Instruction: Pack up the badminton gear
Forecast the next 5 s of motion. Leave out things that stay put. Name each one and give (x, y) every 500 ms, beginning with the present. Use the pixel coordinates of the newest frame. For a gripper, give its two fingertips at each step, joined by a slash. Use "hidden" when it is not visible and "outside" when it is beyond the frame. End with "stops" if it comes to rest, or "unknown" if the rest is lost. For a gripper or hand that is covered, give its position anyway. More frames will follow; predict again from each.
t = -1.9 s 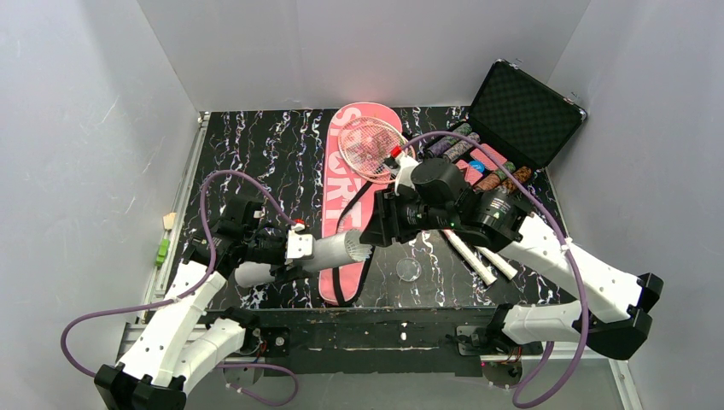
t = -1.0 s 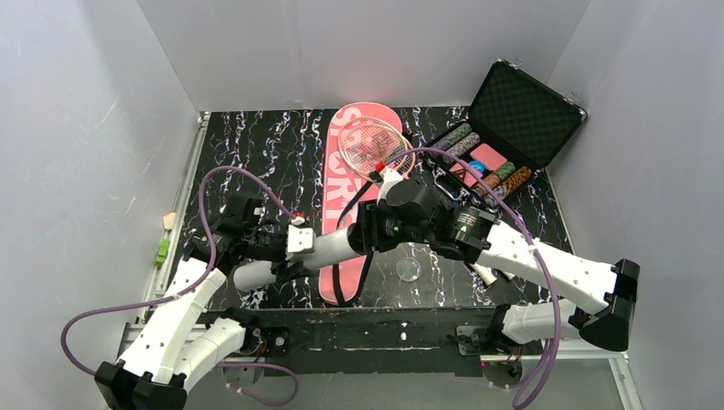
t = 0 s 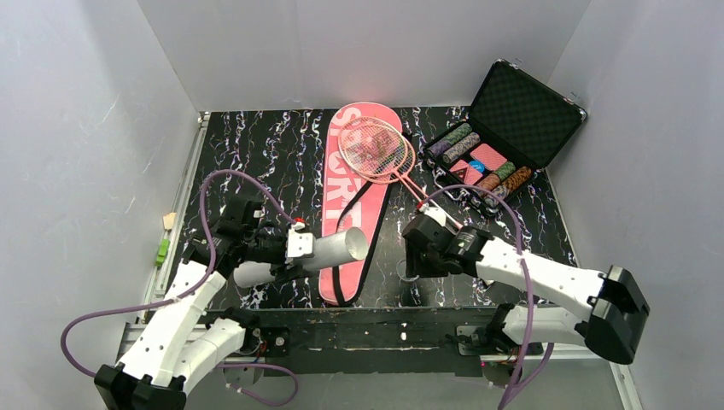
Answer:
clear round tube lid: (408, 270) (408, 270) (408, 270) (411, 271) (409, 250) (390, 244) (366, 246) (356, 243) stops
robot's right gripper: (407, 272)/(425, 272) (398, 272)/(411, 271) (395, 273)/(402, 272) (399, 273)/(399, 273) (402, 237)/(402, 237) (375, 255)/(375, 255) (361, 250)/(361, 250) (352, 246)/(352, 246) (350, 247)/(350, 247) (349, 248)/(351, 245) (356, 243)/(359, 239)

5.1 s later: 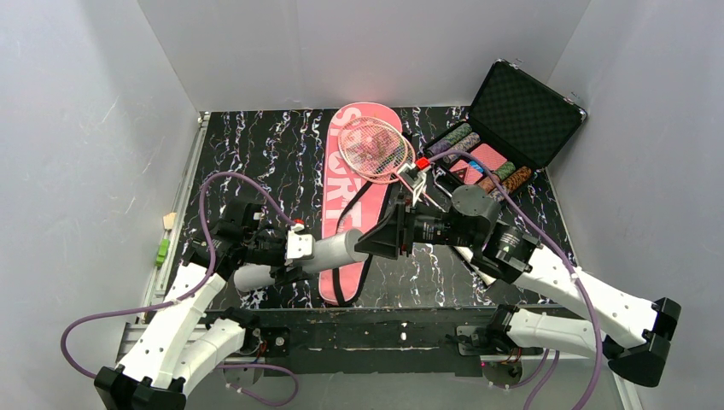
white shuttlecock tube: (301, 259) (299, 260) (298, 261) (298, 260) (298, 259) (296, 258) (288, 245) (267, 205) (256, 203) (261, 204) (271, 205)
clear round tube lid: (358, 245) (356, 247) (356, 247) (354, 247) (354, 244) (353, 238) (343, 213) (303, 145) (274, 144) (278, 145) (287, 147)
robot's left gripper: (315, 254)/(314, 277) (313, 255)/(313, 278) (313, 256)/(312, 279) (312, 255)/(312, 278) (313, 255)/(313, 277) (309, 258)/(309, 281) (304, 235)/(309, 254) (267, 187)/(283, 193) (257, 194)/(273, 195) (252, 178)/(279, 177) (278, 164)/(304, 170)
robot's right gripper: (355, 245)/(359, 239) (354, 241)/(354, 241) (352, 245)/(352, 245) (347, 252)/(347, 252) (351, 248)/(353, 247) (347, 240)/(349, 238) (378, 216)/(396, 211) (416, 229)/(441, 233) (421, 248)/(447, 254) (421, 248)/(450, 255) (427, 280)/(460, 287)

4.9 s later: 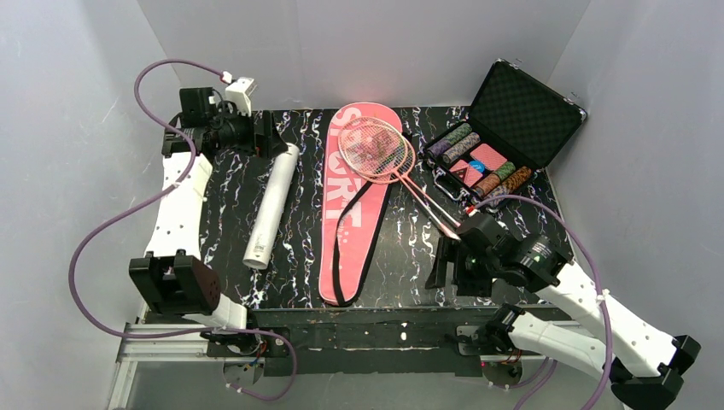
white shuttlecock tube: (271, 205) (267, 205) (256, 202) (252, 202) (263, 203) stops
clear round tube lid: (288, 147) (282, 147) (273, 145) (269, 145) (280, 146) stops
pink racket bag: (358, 200) (358, 200) (358, 200) (358, 200) (358, 200) (358, 200) (357, 200) (350, 200) (338, 198) (331, 199) (331, 202)
robot's left gripper: (261, 143)/(287, 148) (318, 194)/(341, 208) (343, 199)/(367, 216) (357, 205)/(380, 221) (357, 200)/(381, 216) (356, 201)/(379, 217) (362, 204)/(381, 218) (363, 214)/(366, 216) (344, 207)/(344, 207) stops
robot's right gripper: (426, 283)/(456, 291) (414, 243)/(449, 245) (422, 208)/(452, 202) (414, 191)/(441, 183) (408, 199)/(432, 192) (416, 198)/(424, 197) (419, 197)/(423, 196) (420, 196)/(424, 196) (414, 197)/(429, 200) (373, 180)/(389, 194) (355, 187)/(362, 198)

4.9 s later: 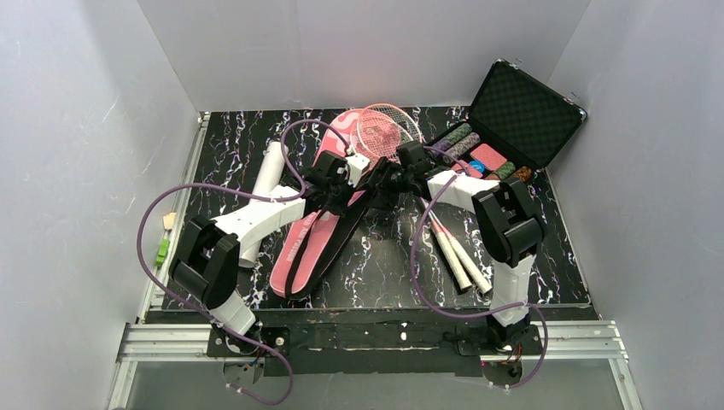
pink racket bag: (331, 202) (326, 205) (321, 208) (316, 212) (309, 215) (299, 214) (292, 215) (287, 217) (290, 216) stops
robot's left gripper: (346, 207)/(346, 207) (337, 199)/(354, 211) (334, 194)/(353, 212) (329, 199)/(331, 201) (321, 198)/(321, 198) (311, 182)/(311, 182) (300, 182)/(300, 182) stops
robot's right gripper: (354, 188)/(367, 203) (355, 189)/(355, 189) (343, 186)/(343, 186) (338, 190)/(339, 190) (365, 168)/(381, 178) (408, 182)/(426, 186) (418, 196)/(428, 199) (418, 202)/(427, 204) (420, 202)/(428, 204) (419, 209)/(426, 210) (410, 209)/(417, 212)

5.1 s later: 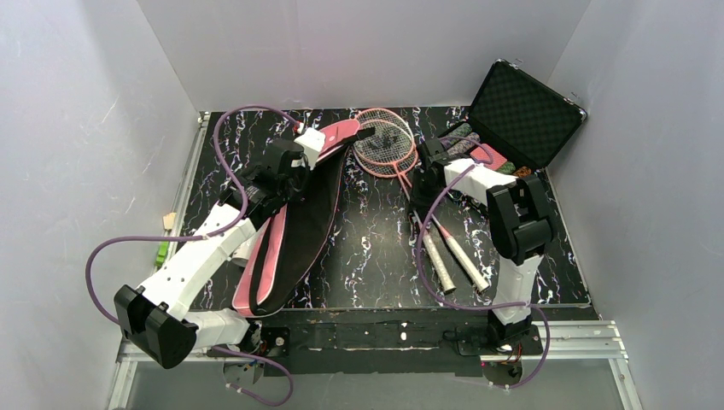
pink racket bag: (294, 215) (294, 215) (295, 214) (302, 215) (304, 215) (307, 214) (309, 214) (309, 215) (313, 217) (321, 221) (321, 214)
pink badminton racket: (406, 199) (402, 198) (397, 201) (406, 203) (415, 250) (403, 283) (378, 279) (361, 243) (356, 226) (350, 234) (342, 229)
robot's left gripper: (295, 181)/(295, 181) (295, 181)/(295, 181) (295, 179)/(295, 179) (299, 184)/(299, 184) (308, 189)/(308, 189) (312, 187)/(312, 187) (319, 191)/(319, 191) (327, 192)/(327, 192) (323, 195)/(323, 195) (330, 201)/(330, 201) (334, 203)/(334, 203)
robot's right gripper: (409, 209)/(417, 211) (399, 192)/(406, 195) (400, 192)/(400, 192) (409, 188)/(409, 188) (419, 237)/(419, 237) (399, 285)/(399, 285) (354, 265)/(354, 265) (359, 226)/(359, 226) (358, 209)/(358, 209) (345, 206)/(352, 206) (350, 187)/(369, 189)

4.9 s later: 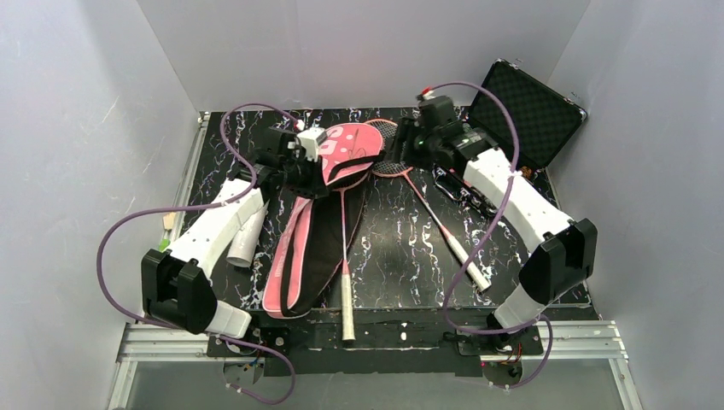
pink badminton racket: (344, 233) (335, 216) (333, 219) (334, 219) (333, 220) (332, 221) (333, 223) (333, 221) (333, 222) stops
pink badminton racket: (422, 205) (422, 205) (422, 205) (422, 205) (411, 207) (402, 207) (413, 213) (424, 260) (397, 273) (368, 270) (355, 231)
robot's left gripper: (327, 193)/(327, 193) (310, 179)/(310, 179) (309, 179)/(309, 179) (308, 178)/(308, 178) (308, 179)/(308, 179) (307, 179)/(307, 179) (307, 181)/(307, 181) (308, 179)/(308, 179) (309, 181)/(309, 181) (312, 182)/(312, 182) (316, 185)/(316, 185)
robot's right gripper: (386, 158)/(405, 163) (412, 185)/(432, 187) (418, 194)/(437, 195) (416, 199)/(431, 200) (411, 201)/(412, 201) (406, 199)/(406, 199) (413, 201)/(413, 201) (427, 248)/(427, 248) (382, 275)/(382, 275) (354, 253)/(354, 253) (345, 222)/(345, 222)

